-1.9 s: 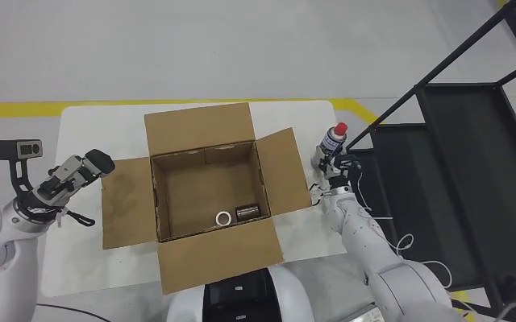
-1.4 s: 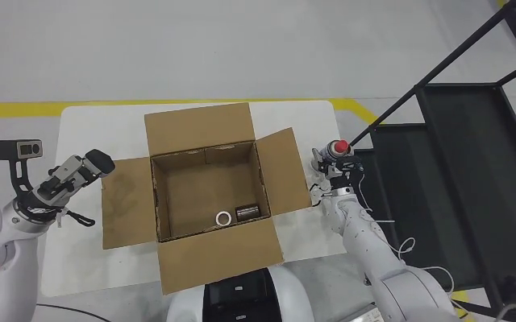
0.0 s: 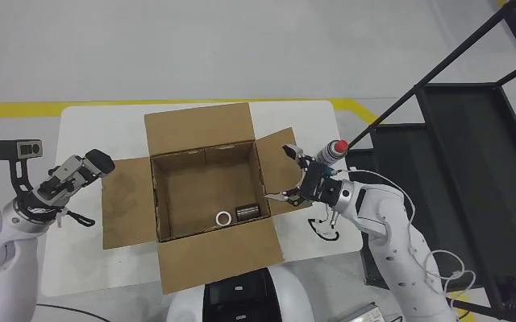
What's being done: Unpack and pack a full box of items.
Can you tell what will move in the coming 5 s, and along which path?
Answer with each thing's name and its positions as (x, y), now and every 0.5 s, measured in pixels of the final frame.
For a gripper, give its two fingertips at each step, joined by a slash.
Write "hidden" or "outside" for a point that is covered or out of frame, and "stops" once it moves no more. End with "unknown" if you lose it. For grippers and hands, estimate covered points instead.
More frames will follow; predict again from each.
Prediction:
dark metal cylinder: (248, 213) (248, 213) (248, 213) (248, 213) (248, 213) (248, 213) (248, 213) (248, 213) (248, 212) (248, 211) (235, 189)
robot's right gripper: (264, 198)/(286, 144) (263, 199)/(285, 145) (263, 199)/(285, 145) (263, 199)/(285, 145) (253, 204)/(269, 147) (228, 210)/(234, 158) (240, 213)/(234, 167) (246, 221)/(238, 179) (248, 226)/(240, 185) (244, 217)/(239, 189) (232, 198)/(230, 182)

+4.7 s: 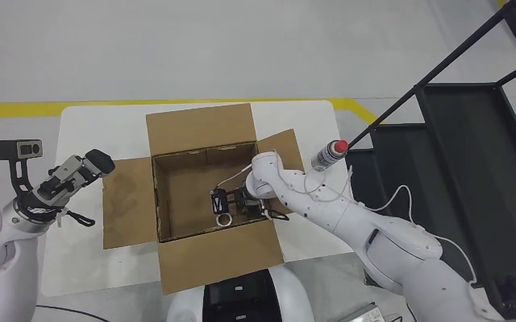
dark metal cylinder: (248, 210) (228, 179) (218, 165) (218, 165) (219, 160) (263, 146) (336, 151) (360, 183) (342, 180) (335, 196) (330, 188)
robot's right gripper: (243, 209)/(241, 194) (221, 188)/(221, 172) (213, 177)/(217, 158) (214, 177)/(217, 158) (214, 177)/(217, 158) (248, 145)/(254, 122) (338, 157)/(351, 141) (350, 185)/(362, 172) (331, 182)/(343, 170) (325, 194)/(337, 186) (322, 186)/(333, 180)

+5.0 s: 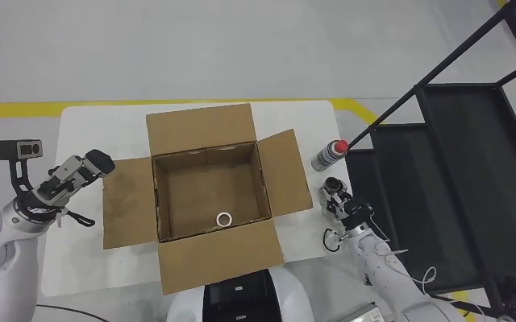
dark metal cylinder: (330, 188) (326, 193) (329, 200) (329, 200) (329, 200) (329, 200) hidden hidden hidden hidden hidden
robot's right gripper: (322, 186)/(333, 180) (316, 193)/(332, 185) (320, 200)/(354, 180) (336, 201)/(376, 157) (282, 203)/(301, 140) (249, 204)/(247, 149) (247, 206)/(243, 154) (247, 206)/(243, 154) (247, 206)/(243, 154) (238, 214)/(230, 166) (227, 218)/(222, 172)

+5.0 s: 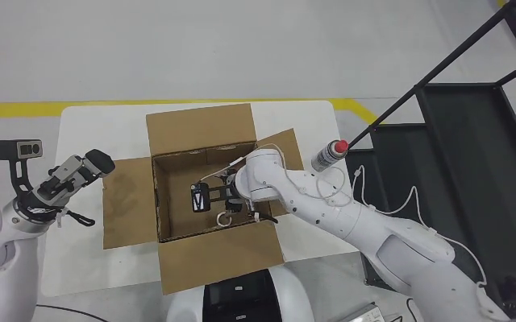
white tape roll: (224, 219) (224, 219) (224, 219) (224, 219) (224, 219) (224, 219) (225, 218) (219, 205) (208, 195) (203, 193) (211, 190)
robot's right gripper: (227, 218)/(222, 172) (222, 218)/(215, 170) (223, 224)/(215, 180) (217, 218)/(214, 197) (219, 220)/(215, 197) (224, 222)/(219, 197) (224, 220)/(221, 206) (218, 201)/(217, 200) (203, 185)/(203, 184) stops

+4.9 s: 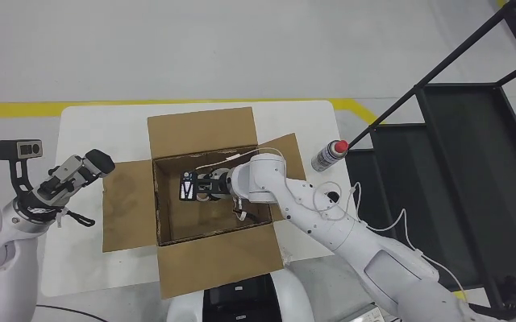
white tape roll: (203, 193) (232, 180) (294, 186) (318, 202) (325, 217) (327, 226) stops
robot's right gripper: (199, 186)/(199, 185) (212, 179)/(212, 178) (303, 170)/(303, 169) (325, 194)/(325, 194) (327, 211)/(327, 210) (330, 222)/(330, 222) (328, 219)/(329, 218) (324, 231)/(352, 206) (322, 227)/(352, 197) stops

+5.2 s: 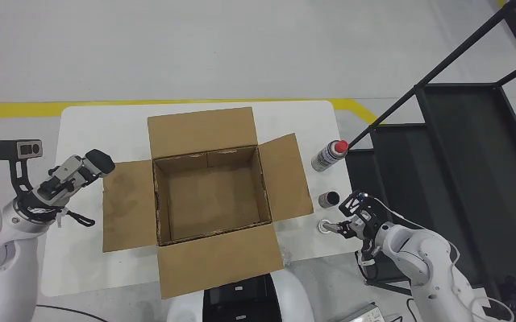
white tape roll: (324, 226) (324, 226) (324, 226) (324, 226) (324, 226) (324, 226) (325, 226) (331, 222) (334, 207) (299, 194) (261, 195)
robot's right gripper: (322, 227)/(352, 197) (322, 227)/(352, 197) (322, 227)/(352, 197) (323, 232)/(350, 203) (323, 232)/(346, 211) (324, 229)/(338, 217) (323, 227)/(335, 217) (330, 219)/(330, 219) (340, 200)/(340, 199) (298, 185)/(299, 185) (250, 184)/(250, 183)

